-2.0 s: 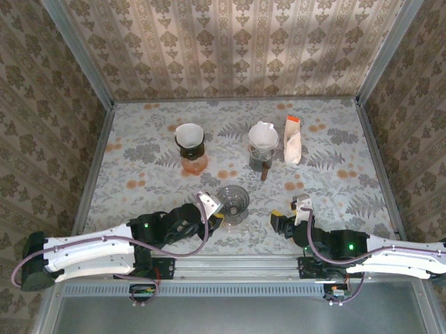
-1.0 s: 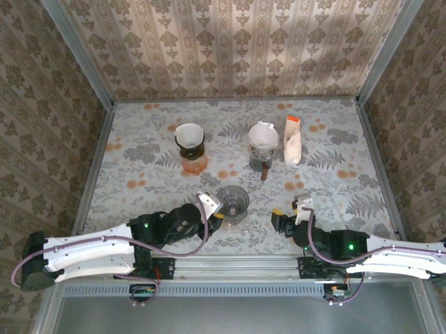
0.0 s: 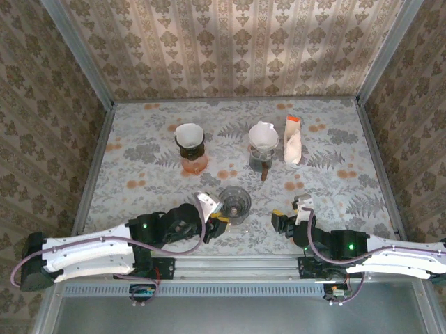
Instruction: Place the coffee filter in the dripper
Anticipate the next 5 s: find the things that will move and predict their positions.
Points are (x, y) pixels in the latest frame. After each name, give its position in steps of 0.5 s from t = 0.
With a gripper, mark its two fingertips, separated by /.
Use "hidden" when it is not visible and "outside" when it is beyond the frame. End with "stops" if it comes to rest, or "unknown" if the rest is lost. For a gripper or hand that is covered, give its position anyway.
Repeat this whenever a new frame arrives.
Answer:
white paper coffee filter: (293, 145) (293, 145) (293, 145) (293, 145) (293, 145) hidden hidden hidden (313, 136) (265, 181) (242, 199)
robot's left gripper: (221, 214)/(227, 220) (209, 206)/(218, 213) (192, 187)/(214, 204) (188, 188)/(210, 204) (188, 189)/(209, 204) (188, 189)/(209, 204) (187, 189)/(208, 203) (187, 190)/(208, 204) (187, 189)/(208, 203) (186, 189)/(207, 202) (182, 189)/(202, 202)
robot's right gripper: (275, 210)/(292, 205) (275, 210)/(292, 205) (287, 185)/(307, 188) (301, 146)/(313, 150) (294, 135)/(303, 140) (291, 133)/(298, 140) (293, 137)/(296, 140) (304, 129)/(304, 129) (314, 140)/(315, 141) (266, 184)/(266, 184) (248, 196)/(249, 195)

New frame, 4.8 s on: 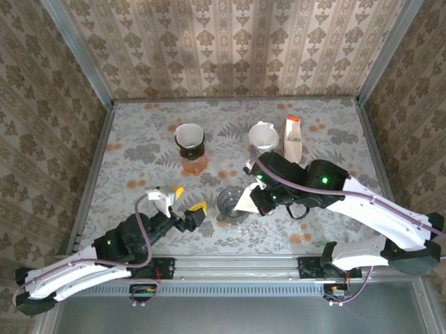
white paper coffee filter: (248, 200) (233, 197) stops
robot's left gripper: (183, 189)/(204, 202) (181, 190)/(202, 202) (181, 190)/(202, 202) (182, 190)/(202, 202) (182, 190)/(202, 202) (183, 184)/(201, 192) (205, 189)/(216, 193) (210, 197)/(219, 199) stops
robot's right gripper: (255, 197)/(256, 196) (238, 200)/(239, 199) (234, 205)/(234, 204) (229, 208)/(230, 208) (226, 212)/(231, 206) (233, 209)/(247, 196) (245, 203)/(263, 192) stops

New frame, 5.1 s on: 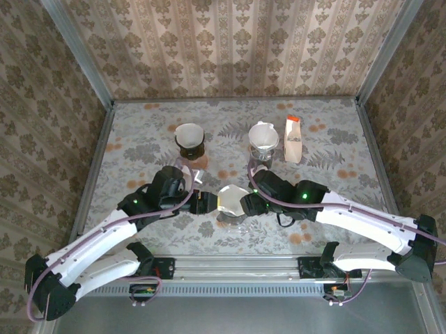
robot's right gripper: (246, 202)/(263, 194) (238, 194)/(255, 184) (232, 203)/(248, 189) (228, 211)/(242, 195) (232, 201)/(248, 186) (229, 208)/(244, 192) (236, 192)/(256, 180) (232, 199)/(251, 188) (233, 201)/(251, 191) stops

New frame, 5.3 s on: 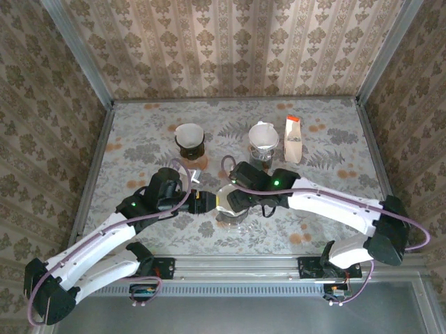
robot's right gripper: (235, 200)/(254, 189) (230, 208)/(246, 192) (216, 224)/(228, 207) (213, 232)/(224, 215) (215, 226)/(226, 210) (231, 201)/(247, 189) (246, 196)/(251, 193) (248, 196)/(249, 195) (246, 196)/(249, 194) (244, 196)/(255, 189) (232, 203)/(234, 202)

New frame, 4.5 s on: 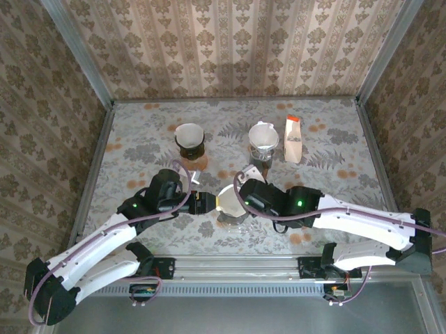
robot's right gripper: (244, 196)/(255, 189) (232, 203)/(234, 202) (226, 211)/(226, 211) (223, 207)/(224, 206) (221, 211)/(222, 210) (223, 209)/(224, 208) (223, 209)/(224, 208) (226, 199)/(238, 190) (236, 199)/(255, 189) (234, 202)/(253, 193) (233, 202)/(252, 192)

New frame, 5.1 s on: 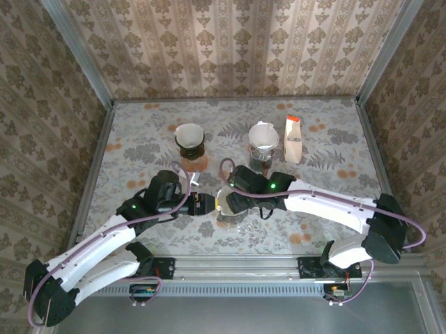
robot's left gripper: (210, 202)/(218, 203) (210, 202)/(218, 203) (208, 202)/(217, 202) (202, 195)/(213, 195) (180, 179)/(199, 179) (132, 172)/(156, 163) (127, 167)/(152, 161) (126, 160)/(150, 157) stops
robot's right gripper: (234, 200)/(253, 191) (241, 191)/(261, 182) (244, 190)/(265, 182) (248, 186)/(270, 178) (262, 183)/(290, 176) (277, 179)/(306, 176) (279, 179)/(308, 178) (281, 179)/(310, 178) (289, 174)/(318, 176) (312, 157)/(340, 163) (301, 158)/(326, 159)

